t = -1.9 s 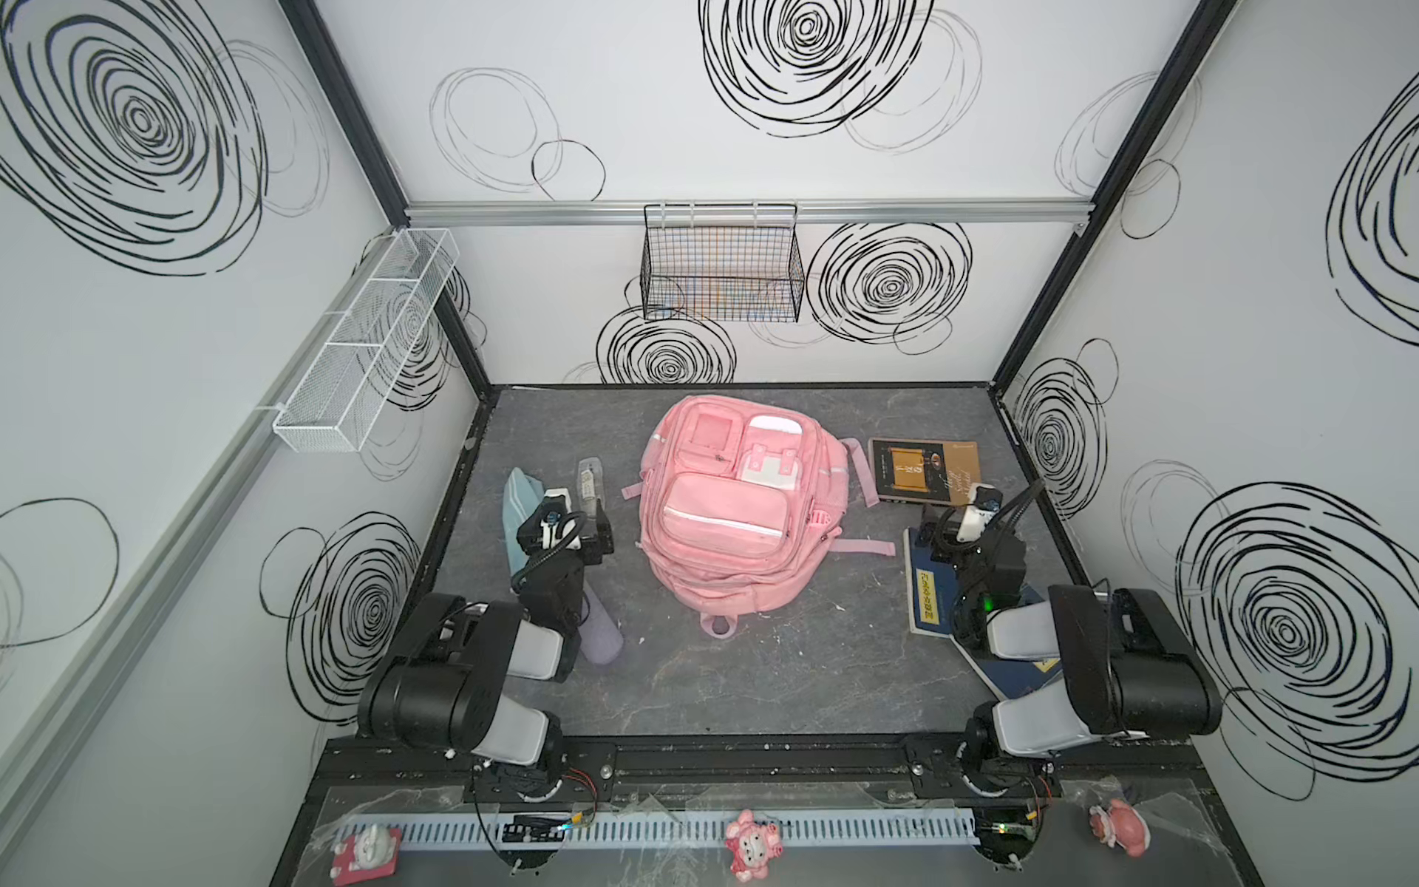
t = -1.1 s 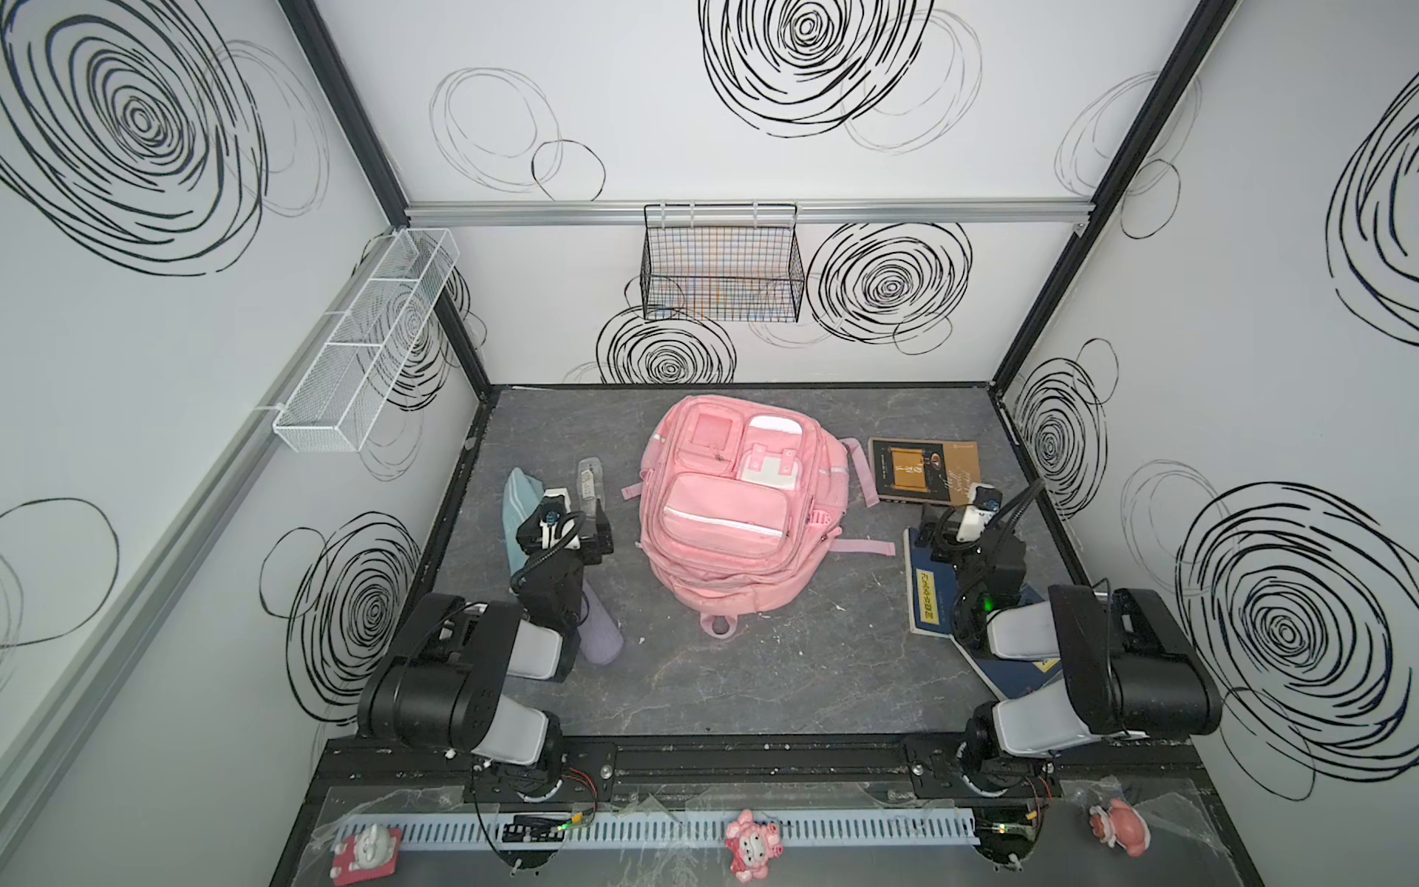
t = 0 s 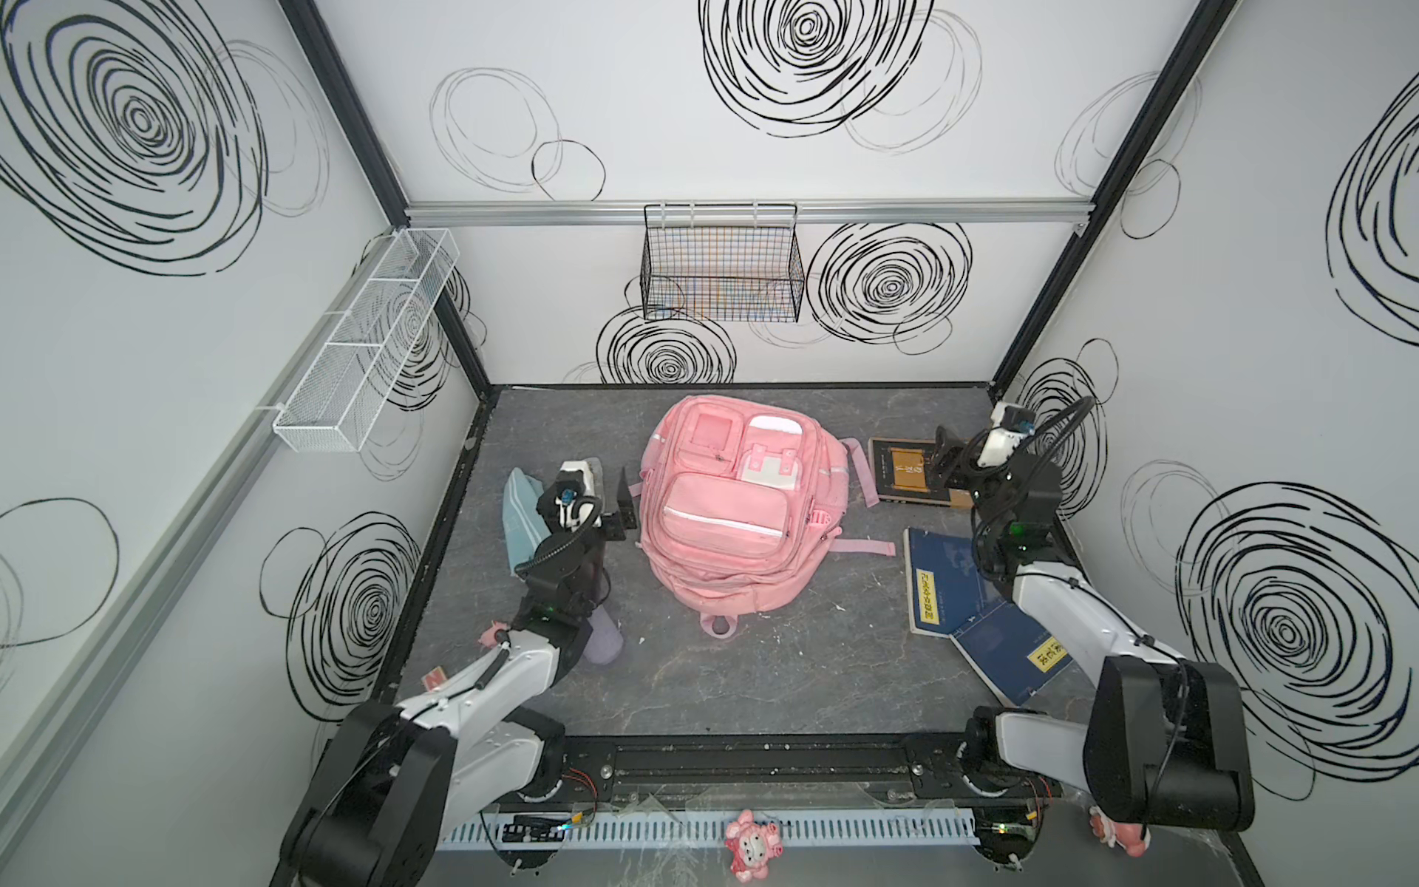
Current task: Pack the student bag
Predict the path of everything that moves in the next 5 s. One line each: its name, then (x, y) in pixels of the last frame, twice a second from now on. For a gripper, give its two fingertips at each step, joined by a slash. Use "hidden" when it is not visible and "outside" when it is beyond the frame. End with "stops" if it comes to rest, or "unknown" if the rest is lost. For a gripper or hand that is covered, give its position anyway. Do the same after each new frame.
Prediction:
robot's left gripper: (568, 472)/(621, 470) (713, 455)/(751, 468) (748, 513)/(780, 536) (750, 514)/(782, 538) (757, 520)/(793, 545) (762, 527)/(799, 550) (773, 535)/(779, 538) (768, 521)/(774, 522) (765, 482)/(770, 481) (773, 468)/(778, 466) (760, 445)/(781, 442)
robot's right gripper: (936, 427)/(978, 432) (842, 509)/(861, 512) (833, 534)/(846, 539) (825, 528)/(837, 533) (825, 527)/(834, 529) (826, 527)/(834, 530) (828, 529)/(830, 529) (823, 522)/(824, 522) (813, 524)/(814, 524) (790, 553)/(791, 552) (787, 559)/(788, 558)

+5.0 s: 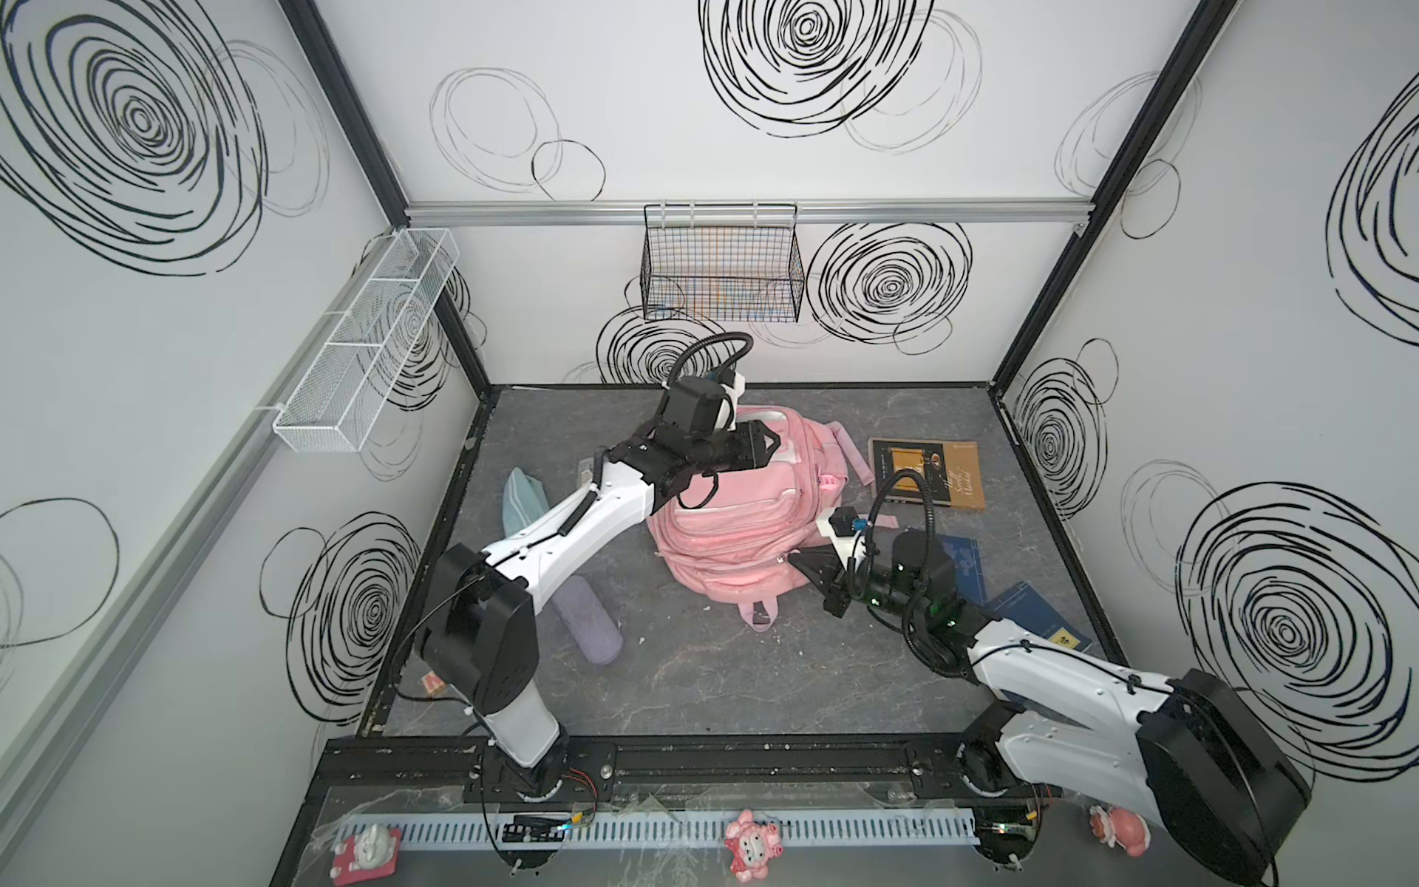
robot's left gripper: (760, 445)/(781, 442) (799, 519)/(820, 529) (815, 548)/(816, 548) (808, 513)/(809, 513) (814, 488)/(815, 488) (775, 467)/(792, 470) (760, 535)/(779, 544) (777, 558)/(794, 568) (789, 564)/(808, 577) (803, 576)/(806, 578) (801, 529)/(801, 529)
robot's right gripper: (787, 559)/(788, 558) (796, 569)/(796, 568) (802, 573)/(802, 572) (807, 561)/(807, 560) (780, 566)/(781, 564) (774, 575)/(774, 573) (779, 581)/(779, 580) (780, 584)/(780, 582) (782, 590)/(782, 589) (786, 592)/(787, 591) (796, 573)/(797, 572)

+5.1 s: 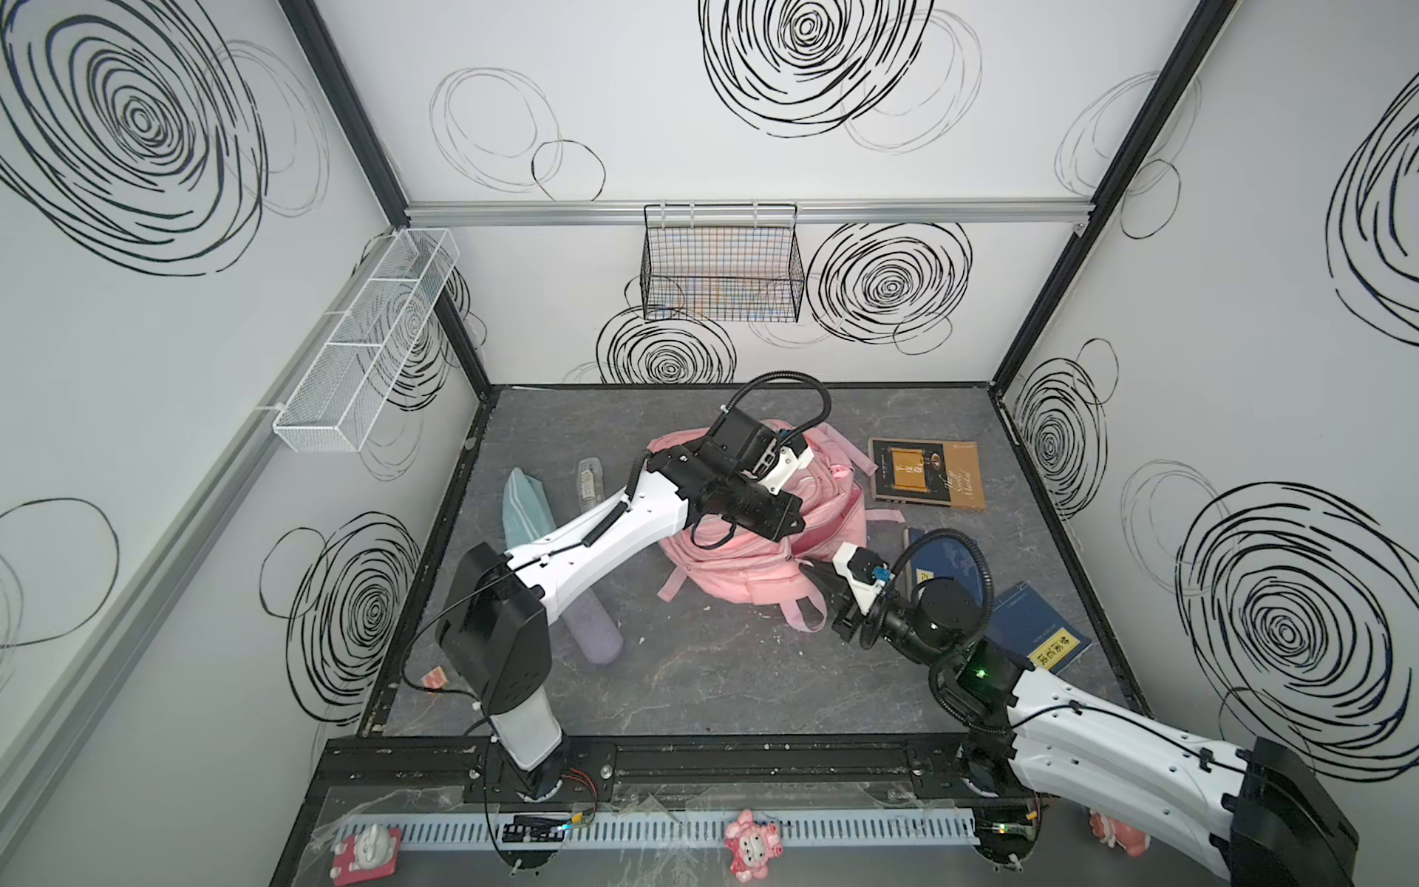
robot's left gripper: (800, 524)/(800, 524) (793, 512)/(794, 512) (803, 488)/(804, 488) (797, 462)/(798, 462) (811, 430)/(811, 430) (819, 419)/(820, 419) (823, 406)/(823, 405) (834, 407)/(835, 407) (838, 409)/(838, 408) (837, 426)/(837, 426) (830, 453)/(831, 453)
robot's right gripper: (799, 569)/(800, 568) (791, 574)/(792, 573) (758, 585)/(758, 584) (764, 575)/(764, 574) (746, 577)/(747, 576) (717, 577)/(718, 576) (698, 573)/(699, 572) (690, 574)/(691, 573) (684, 582)/(689, 570) (718, 627)/(730, 603) (800, 586)/(817, 573)

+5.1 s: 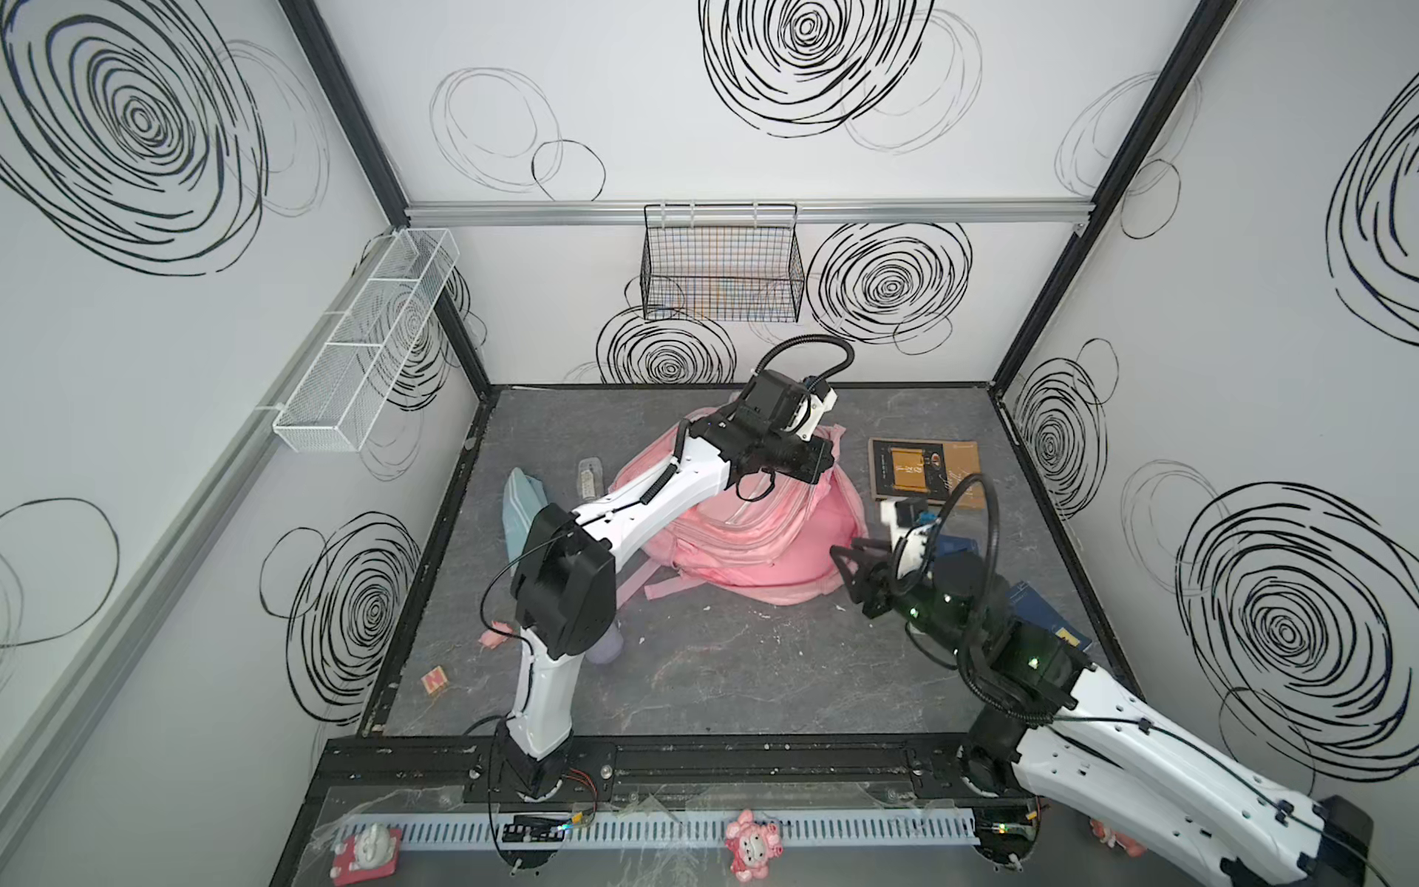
black and orange book: (927, 472) (927, 472) (927, 472) (920, 473) (910, 477) (911, 477) (913, 465) (931, 446) (928, 424) (908, 431) (907, 445)
robot's left gripper: (832, 462)/(833, 462) (828, 470)/(848, 476) (866, 447)/(890, 450) (866, 474)/(888, 474) (866, 473)/(888, 473) (859, 468)/(880, 468) (867, 469)/(888, 469) (844, 430)/(870, 438) (783, 513)/(808, 522) (767, 520)/(793, 533) (771, 530)/(796, 547)
robot's right gripper: (830, 549)/(849, 542) (943, 466)/(964, 481) (959, 449)/(981, 466) (954, 454)/(976, 471) (938, 470)/(955, 484) (940, 470)/(945, 478) (947, 462)/(949, 466) (974, 440)/(977, 444) (967, 420)/(970, 423) (944, 435)/(947, 437) (941, 449)/(944, 451)

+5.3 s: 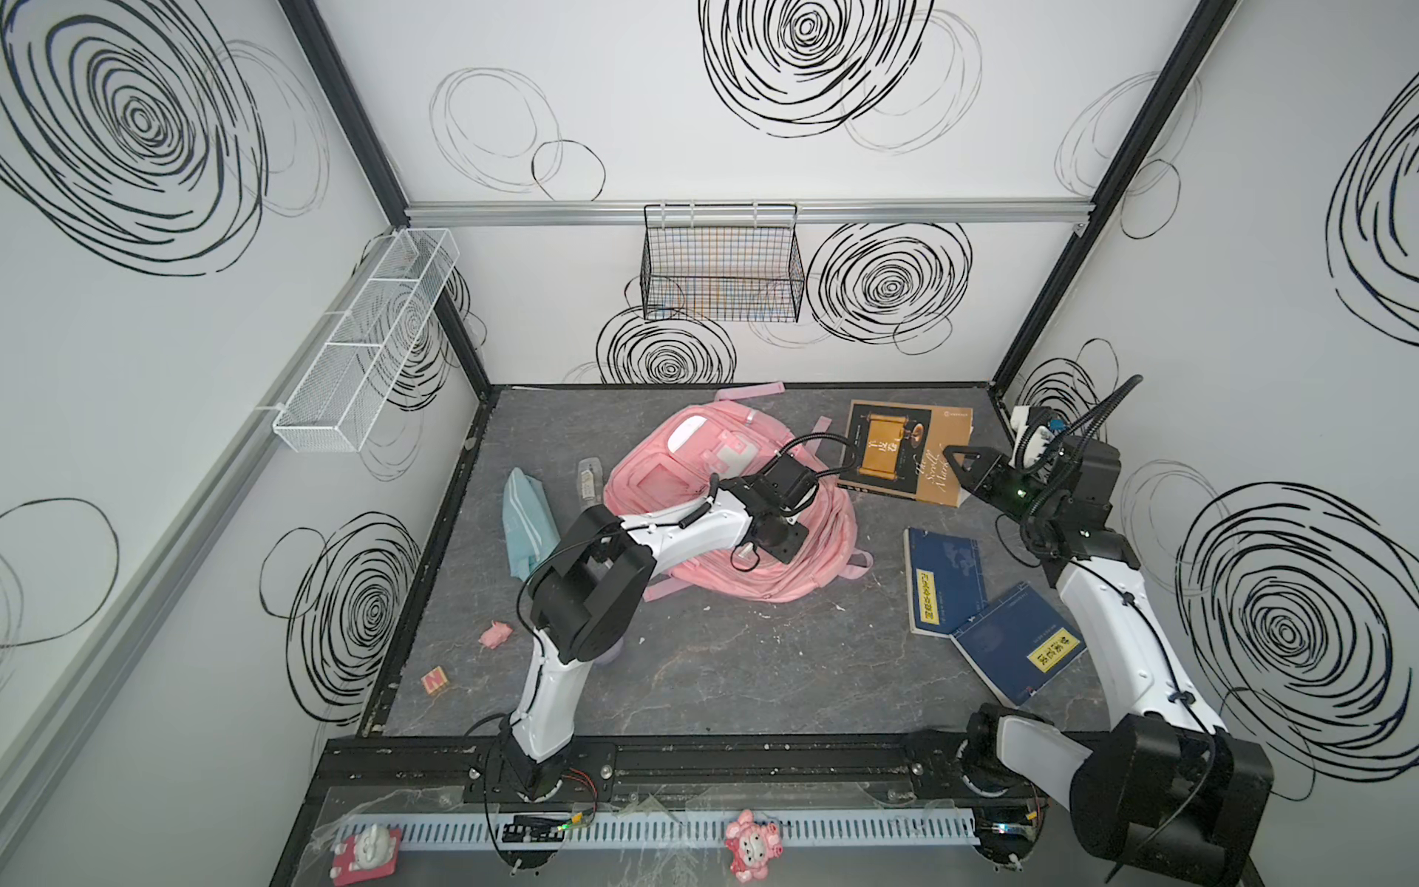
black and orange book: (907, 452) (911, 448) (896, 470) (825, 514) (793, 507) (769, 498) (758, 495) (774, 500) (782, 503) stops
robot's left gripper: (777, 532)/(797, 546) (780, 516)/(783, 517) (777, 473)/(779, 473) (788, 467)/(790, 468) (796, 470)/(798, 471) (794, 469)/(796, 470) (792, 468)/(794, 468) (791, 467)/(794, 467) stops
robot's right gripper: (945, 449)/(948, 451) (954, 448)/(957, 450) (936, 471)/(939, 473) (858, 515)/(860, 517) (816, 496)/(817, 499) (795, 487)/(796, 490) (779, 489)/(782, 494) (809, 503)/(809, 505) (832, 491)/(833, 493) (799, 482)/(803, 497) (846, 470)/(863, 495)

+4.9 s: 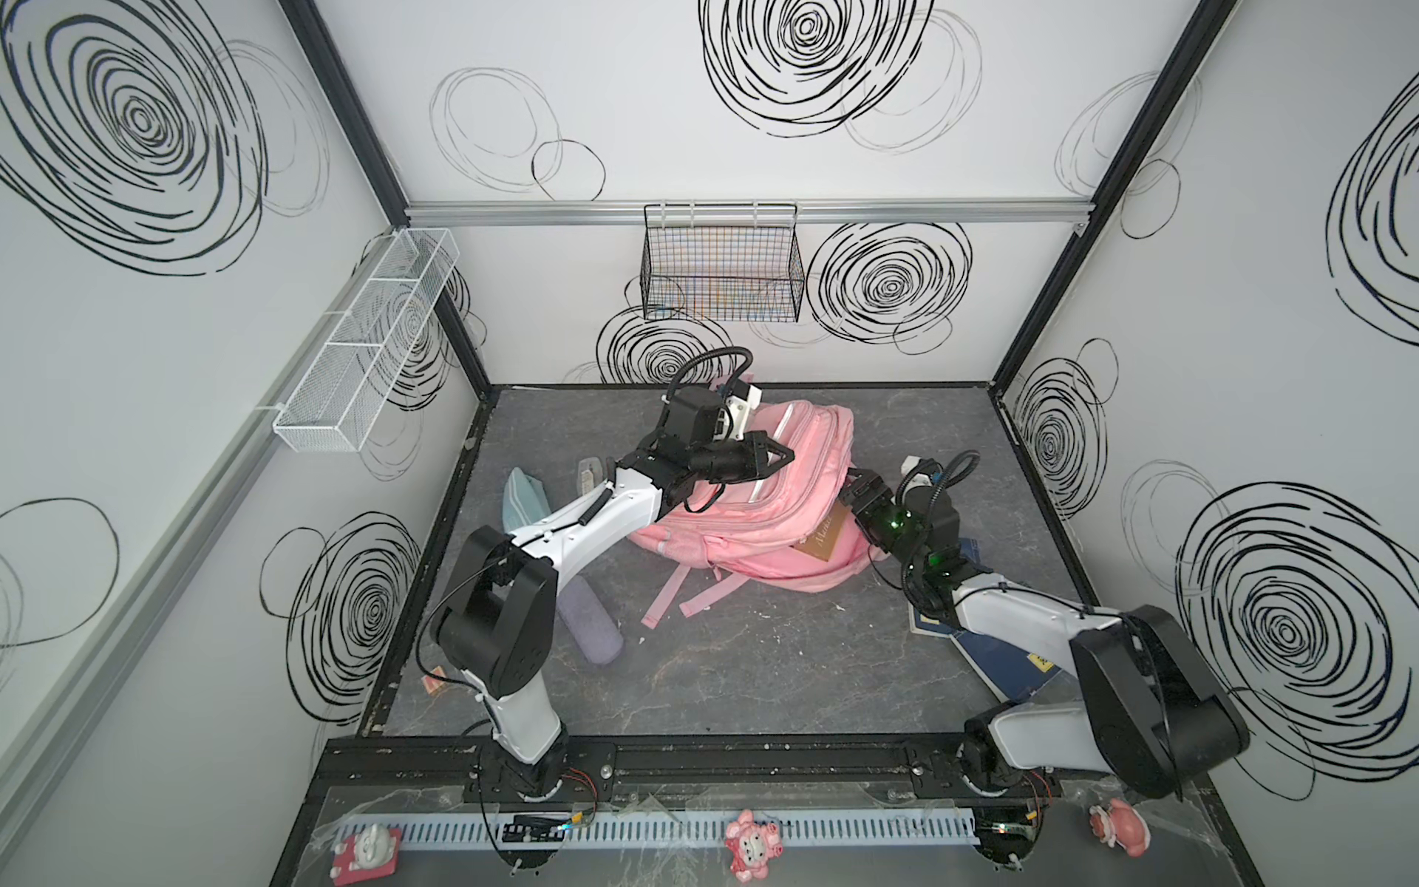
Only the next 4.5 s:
blue book with yellow label: (1020, 643) (1020, 643) (1020, 643) (1020, 643) (1020, 643) (1017, 642) (1000, 628) (984, 613) (979, 553) (926, 471)
robot's left gripper: (792, 457)/(794, 456) (790, 457)/(792, 457) (796, 458)/(814, 458) (870, 524)/(890, 531) (904, 574)/(924, 584) (938, 586)/(956, 598) (956, 621)/(975, 633) (946, 617)/(955, 621) (951, 588)/(954, 589) (899, 483)/(902, 484)
robot's right gripper: (835, 470)/(850, 495) (899, 498)/(925, 525) (970, 538)/(1008, 580) (959, 553)/(990, 591) (1018, 571)/(1043, 625) (1056, 623)/(1069, 685) (1025, 605)/(1036, 639) (1011, 603)/(1018, 628) (1017, 596)/(1030, 637) (1012, 551)/(1025, 587)

